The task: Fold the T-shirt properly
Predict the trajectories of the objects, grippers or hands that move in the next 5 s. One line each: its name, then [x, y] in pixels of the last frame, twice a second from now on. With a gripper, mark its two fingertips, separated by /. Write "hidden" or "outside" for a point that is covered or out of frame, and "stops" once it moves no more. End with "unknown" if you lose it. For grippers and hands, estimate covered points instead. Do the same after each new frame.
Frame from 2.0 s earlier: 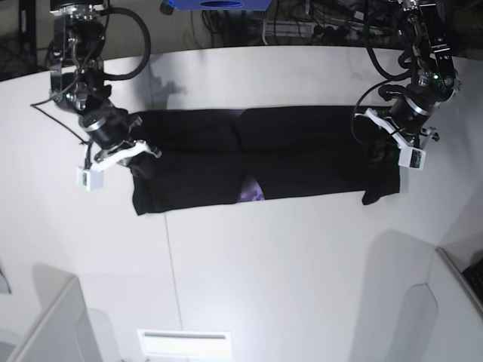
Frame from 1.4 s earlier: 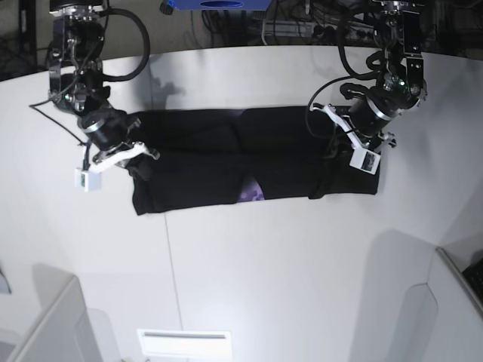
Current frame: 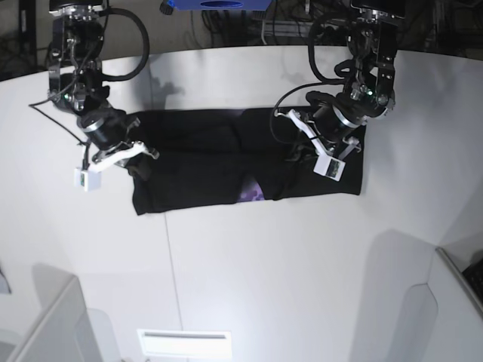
black T-shirt with sun print: [247, 157] [247, 157] [246, 157] [245, 157] [244, 157] [244, 157] [244, 157] [244, 157] [243, 158] [242, 161] [250, 167]
robot's left gripper: [287, 160]/[284, 159] [287, 165]/[285, 164] [287, 165]/[284, 164] [292, 172]/[258, 158] [363, 156]/[363, 156] [407, 133]/[406, 133] [399, 141]/[398, 141] [384, 140]/[384, 140] [363, 142]/[363, 142] [330, 149]/[330, 149] [332, 156]/[331, 155]
robot's right gripper: [142, 182]/[142, 182] [142, 182]/[142, 182] [142, 182]/[142, 182] [142, 183]/[142, 183] [159, 198]/[135, 185] [138, 197]/[114, 184] [142, 186]/[119, 175] [156, 178]/[132, 170] [166, 172]/[152, 168] [158, 182]/[156, 181] [185, 196]/[183, 195]

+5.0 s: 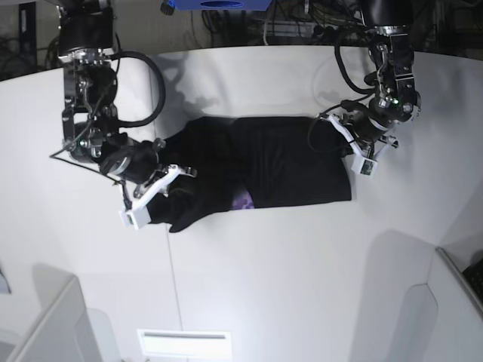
black T-shirt with sun print: [251, 167] [284, 165] [292, 165] [295, 164] [297, 163] [297, 162] [298, 161] [299, 160] [302, 158] stops
robot's left gripper: [332, 156]/[332, 156] [332, 153]/[332, 153] [332, 149]/[331, 149] [332, 148]/[332, 148] [338, 145]/[338, 145] [369, 123]/[369, 123] [395, 102]/[395, 102] [397, 103]/[396, 103] [411, 104]/[411, 104] [412, 107]/[412, 106] [416, 146]/[381, 140]
robot's right gripper: [189, 197]/[186, 196] [261, 191]/[258, 191] [284, 191]/[281, 191] [300, 198]/[298, 198] [308, 190]/[305, 191] [314, 185]/[311, 185] [323, 179]/[306, 180] [357, 162]/[329, 171] [388, 147]/[363, 165] [334, 191]/[321, 195] [216, 190]/[215, 190]

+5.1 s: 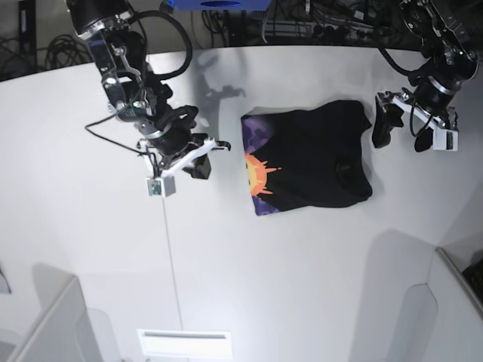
black T-shirt with sun print: [305, 158] [305, 158] [305, 158] [308, 157] [308, 156] [290, 147] [272, 138] [262, 135] [264, 144] [266, 155] [266, 156]
robot's left gripper: [414, 151]/[376, 146] [389, 160]/[357, 164] [363, 168]/[334, 172] [346, 165]/[325, 165] [327, 165]/[320, 162] [308, 166]/[304, 160] [269, 162]/[269, 155] [258, 167]/[259, 159] [259, 172]/[260, 164] [254, 200]/[257, 167] [262, 243]/[254, 213]
robot's right gripper: [205, 183]/[205, 183] [216, 172]/[216, 172] [215, 171]/[215, 171] [209, 168]/[208, 168] [195, 158]/[195, 158] [171, 144]/[171, 144] [149, 117]/[149, 117] [163, 111]/[163, 111] [164, 112]/[164, 112] [164, 112]/[164, 112] [160, 112]/[159, 112]

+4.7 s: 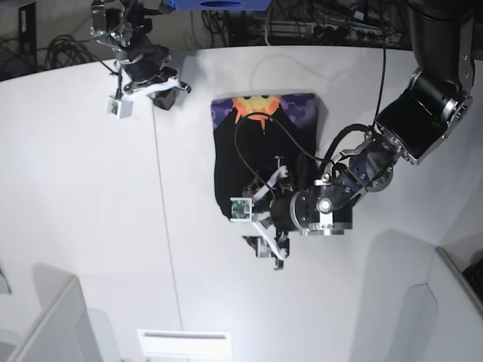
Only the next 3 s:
robot's left gripper: [245, 232]/[245, 196] [294, 224]/[294, 224] [331, 156]/[331, 156] [343, 70]/[343, 70] [355, 4]/[355, 4] outside outside
robot's right gripper: [164, 112]/[164, 112] [164, 116]/[163, 116] [154, 86]/[154, 86] [152, 22]/[151, 22] outside outside outside

